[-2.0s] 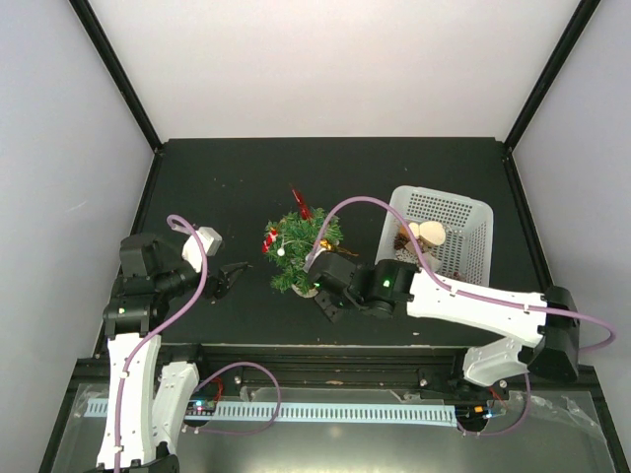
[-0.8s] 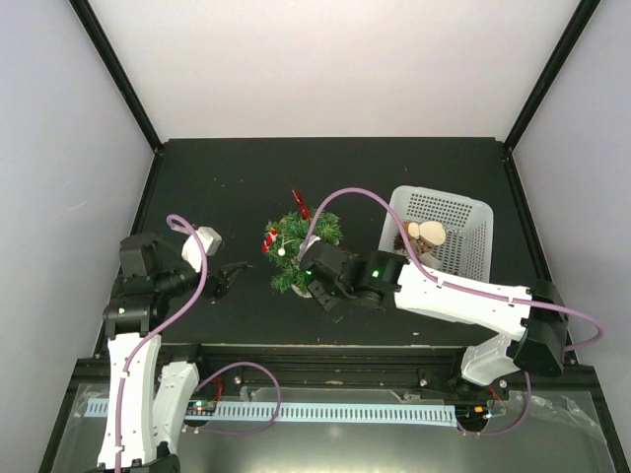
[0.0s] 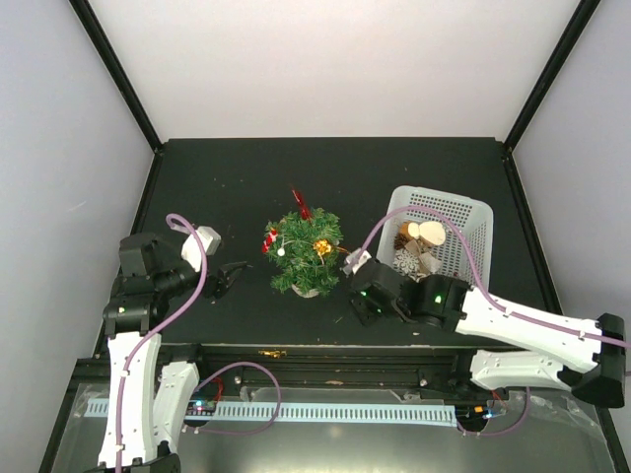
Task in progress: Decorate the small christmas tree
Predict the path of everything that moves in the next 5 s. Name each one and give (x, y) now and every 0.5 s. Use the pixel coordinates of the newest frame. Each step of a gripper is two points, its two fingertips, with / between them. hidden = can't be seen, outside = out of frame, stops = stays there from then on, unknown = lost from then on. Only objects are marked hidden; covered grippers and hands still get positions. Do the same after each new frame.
robot's right gripper: (351, 294)/(354, 292) (391, 258)/(400, 258) (416, 251)/(432, 258) (426, 263)/(438, 269) (433, 252)/(433, 252) (430, 251)/(440, 255) (420, 254)/(430, 259) (425, 250)/(425, 250) (416, 254)/(430, 260) (425, 251)/(428, 252) (434, 240)/(434, 240)

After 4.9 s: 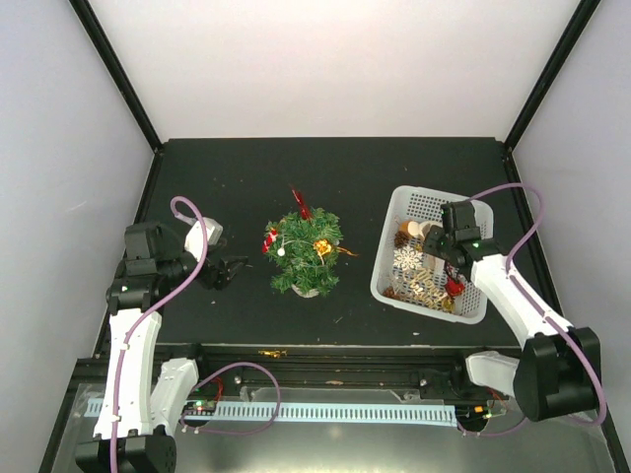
white lace bow: (433, 260) (428, 259) (427, 257) (431, 247) (415, 224) (352, 241) (306, 259) (293, 264) (292, 271) (286, 277) (280, 285)
brown burlap bow: (429, 253) (425, 251) (425, 250) (429, 242) (412, 223) (356, 273) (300, 373) (269, 445) (263, 457) stops
robot's left gripper: (225, 240)/(246, 259) (225, 240)/(246, 259) (225, 240)/(246, 259) (225, 240)/(246, 259) (225, 238)/(245, 258) (228, 222)/(243, 262) (241, 244)/(244, 292) (246, 248)/(253, 286) (240, 250)/(255, 282) (238, 252)/(255, 283) (234, 250)/(253, 279)
robot's right gripper: (435, 241)/(436, 241) (420, 232)/(425, 233) (426, 243)/(428, 244) (429, 241)/(429, 241) (418, 217)/(418, 217) (362, 226)/(362, 226) (298, 255)/(298, 255) (284, 256)/(284, 256) (299, 264)/(299, 264) (291, 276)/(291, 276) (279, 282)/(279, 282)

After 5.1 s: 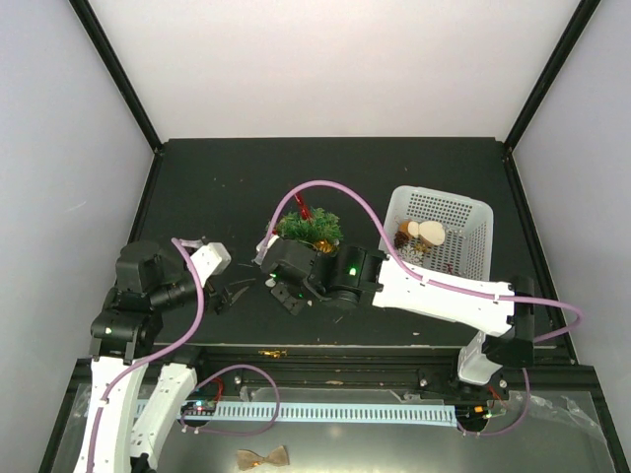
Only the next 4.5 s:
white lace bow: (279, 287) (288, 282) (290, 282) stops
robot's left gripper: (234, 249)/(253, 279) (233, 250)/(253, 279) (233, 250)/(253, 279) (233, 250)/(253, 279) (233, 250)/(253, 279) (233, 250)/(253, 279) (232, 251)/(253, 280) (227, 248)/(250, 277) (198, 243)/(226, 276) (168, 280)/(201, 313)
robot's right gripper: (279, 281)/(279, 281) (285, 267)/(285, 267) (281, 261)/(281, 261) (282, 266)/(282, 266) (283, 266)/(283, 265) (278, 270)/(287, 261) (274, 272)/(291, 256) (279, 265)/(309, 235) (390, 255)/(429, 230) (420, 271)/(458, 250)

